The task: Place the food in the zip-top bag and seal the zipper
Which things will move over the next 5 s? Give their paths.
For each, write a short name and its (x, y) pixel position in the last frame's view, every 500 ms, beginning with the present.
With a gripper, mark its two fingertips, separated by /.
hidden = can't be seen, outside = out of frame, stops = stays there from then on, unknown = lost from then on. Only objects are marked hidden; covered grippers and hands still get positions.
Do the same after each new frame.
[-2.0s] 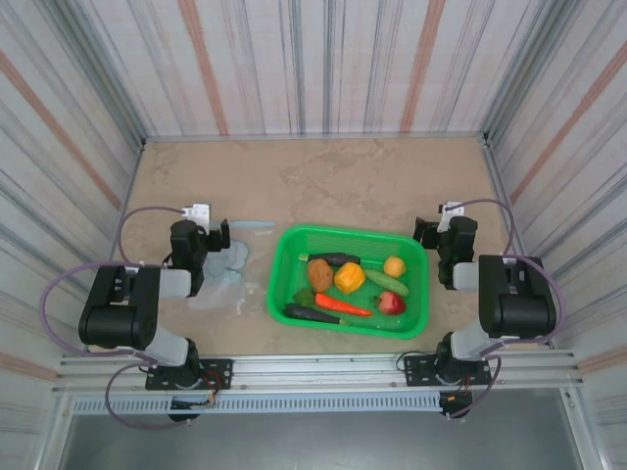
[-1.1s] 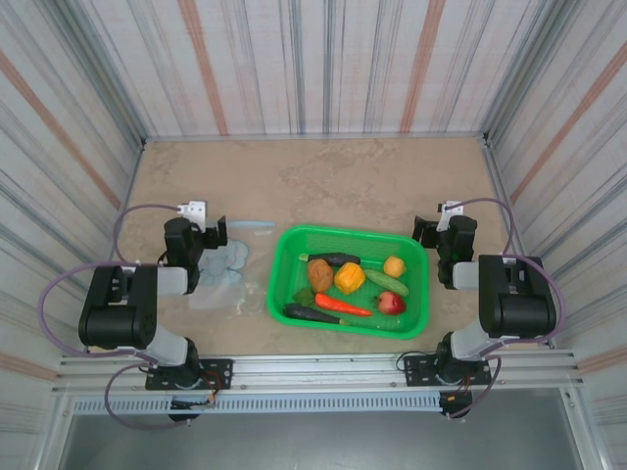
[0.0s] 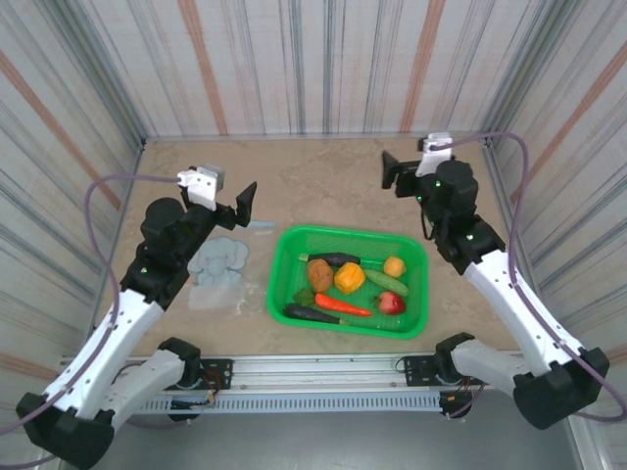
clear zip-top bag with blue elephant print: (221, 268) (221, 268) (221, 268) (221, 268) (219, 268) (209, 262) (210, 243) (235, 263) (243, 272) stops
robot's left gripper: (214, 170)/(253, 184) (198, 241)/(225, 217) (222, 232)/(232, 212) (221, 228)/(228, 213) (222, 234)/(227, 223) (221, 223)/(221, 223) (238, 225)/(239, 225) (265, 261)/(265, 261) (271, 266)/(271, 266) (273, 268)/(273, 268) (275, 271)/(276, 271)
robot's right gripper: (386, 154)/(426, 150) (379, 204)/(409, 213) (383, 227)/(417, 236) (394, 227)/(430, 234) (394, 227)/(430, 233) (384, 230)/(419, 233) (327, 247)/(355, 242) (270, 250)/(293, 249) (268, 245)/(278, 246) (275, 240)/(280, 241) (279, 243)/(279, 243)

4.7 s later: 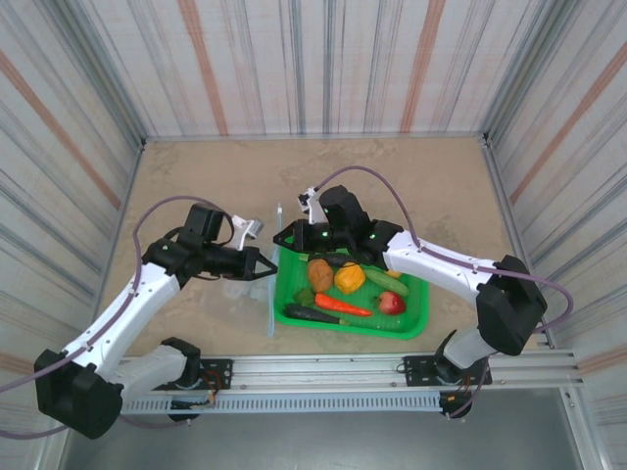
clear zip-top bag with blue elephant print: (246, 273) (248, 274) (250, 275) (249, 272) (251, 272) (257, 271) (254, 265) (219, 255) (218, 257) (222, 256) (229, 256)
brown potato: (319, 275) (319, 275) (319, 275) (319, 275) (319, 275) (319, 275) (319, 275) (319, 275) (320, 275) (318, 275) (310, 258)
robot's left gripper: (276, 270)/(276, 270) (273, 271)/(277, 271) (272, 273)/(278, 273) (269, 271)/(277, 272) (277, 274)/(281, 275) (275, 270)/(275, 270) (262, 260)/(262, 260) (230, 257)/(231, 257) (240, 256)/(241, 255) (242, 252)/(242, 252) (247, 253)/(247, 253)
robot's right gripper: (275, 240)/(279, 241) (281, 243)/(281, 243) (282, 243)/(282, 243) (284, 241)/(284, 241) (285, 241)/(285, 241) (284, 241)/(291, 243) (284, 250)/(299, 250) (308, 233)/(335, 229) (320, 277)/(347, 273) (308, 278)/(332, 275) (314, 270)/(331, 268)

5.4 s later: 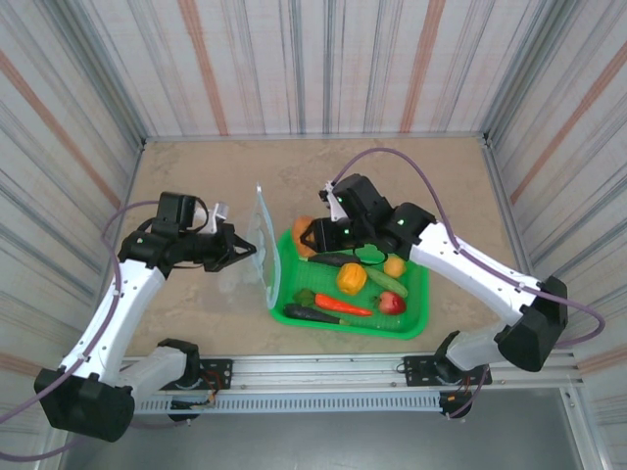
clear zip-top bag with blue elephant print: (240, 258) (247, 259) (257, 257) (252, 257) (251, 255) (248, 255) (246, 258) (246, 259) (246, 261) (248, 261) (256, 258)
brown potato: (306, 236) (272, 234) (282, 234) (265, 258) (229, 279) (226, 276) (222, 274) (221, 274) (221, 275) (222, 276) (230, 280)
yellow bell pepper: (351, 279) (351, 279) (351, 279) (351, 279) (351, 279) (351, 279) (350, 279) (337, 266) (321, 249) (283, 237) (270, 244)
robot's right gripper: (303, 241)/(319, 239) (265, 239)/(278, 237) (279, 239)/(295, 237) (259, 252)/(284, 245) (261, 243)/(284, 236) (333, 253)/(357, 253) (340, 276)/(371, 281) (339, 277)/(363, 282) (339, 258)/(359, 261) (279, 240)/(296, 236) (265, 247)/(283, 242)

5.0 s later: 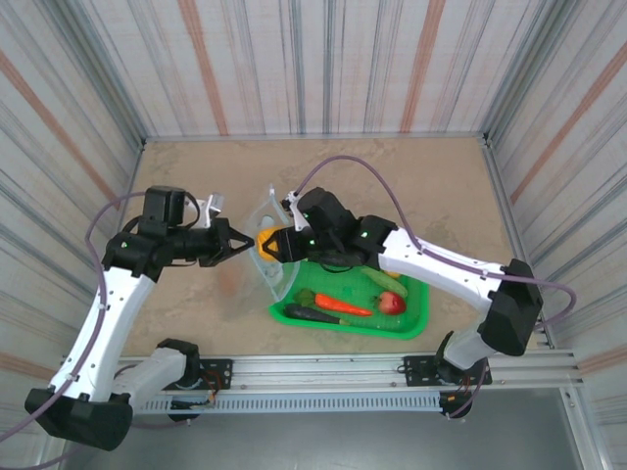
yellow bell pepper: (270, 244) (262, 261) (234, 301) stops
orange carrot with green leaves: (332, 303) (332, 303) (332, 303) (332, 303) (332, 303) (332, 303) (332, 302) (333, 297) (331, 279) (319, 241) (282, 230)
robot's left gripper: (252, 243)/(253, 243) (253, 242)/(253, 242) (251, 241)/(251, 240) (241, 241)/(241, 240) (234, 242)/(234, 242) (234, 244)/(234, 244) (235, 246)/(235, 246) (232, 248)/(232, 248) (233, 249)/(234, 249) (240, 248)/(240, 247) (245, 245)/(245, 245)
robot's right gripper: (265, 248)/(283, 243) (253, 251)/(281, 243) (257, 247)/(283, 238) (320, 246)/(341, 243) (314, 283)/(338, 281) (310, 297)/(336, 285) (329, 308)/(338, 283) (331, 307)/(336, 288) (327, 290)/(330, 280) (313, 232)/(320, 224) (253, 208)/(261, 201)

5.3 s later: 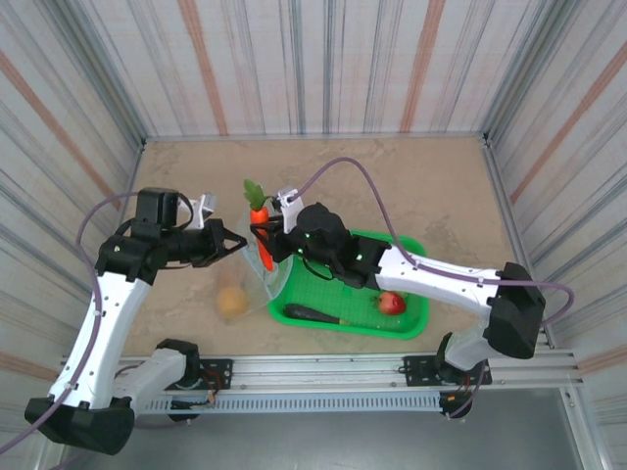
orange carrot with green leaves: (260, 224) (258, 259) (259, 258) (256, 255) stops
dark purple eggplant: hidden hidden hidden hidden (331, 258) (333, 260) (336, 263) (339, 256) (313, 220) (270, 219) (264, 250)
robot's right gripper: (253, 228)/(261, 223) (243, 251)/(260, 242) (247, 249)/(268, 235) (299, 228)/(317, 213) (332, 269)/(349, 256) (323, 271)/(341, 254) (326, 272)/(334, 264) (332, 255)/(340, 249) (309, 213)/(317, 209) (259, 216)/(267, 211) (257, 249)/(266, 244)

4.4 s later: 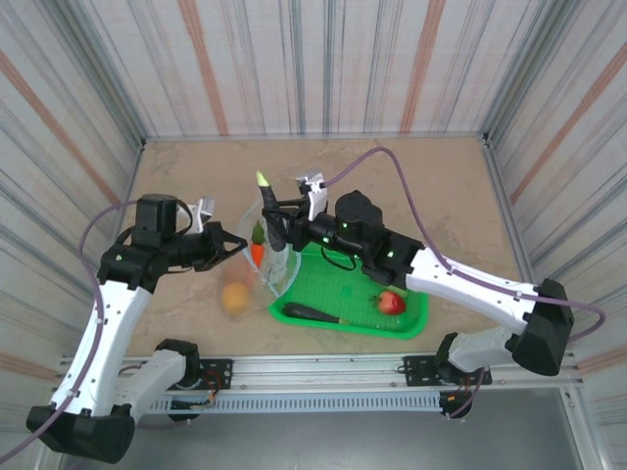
dark purple eggplant: (271, 212) (265, 243) (257, 266) stops
red pomegranate: (390, 303) (390, 303) (390, 303) (390, 303) (390, 303) (389, 302) (389, 301) (387, 301) (385, 295) (372, 292) (364, 290)
robot's right gripper: (265, 212)/(273, 206) (255, 245)/(263, 241) (252, 254)/(272, 249) (254, 249)/(275, 242) (316, 226)/(326, 223) (375, 272)/(396, 271) (381, 298)/(405, 298) (375, 303)/(398, 302) (374, 298)/(394, 297) (361, 291)/(381, 292) (346, 292)/(372, 291)

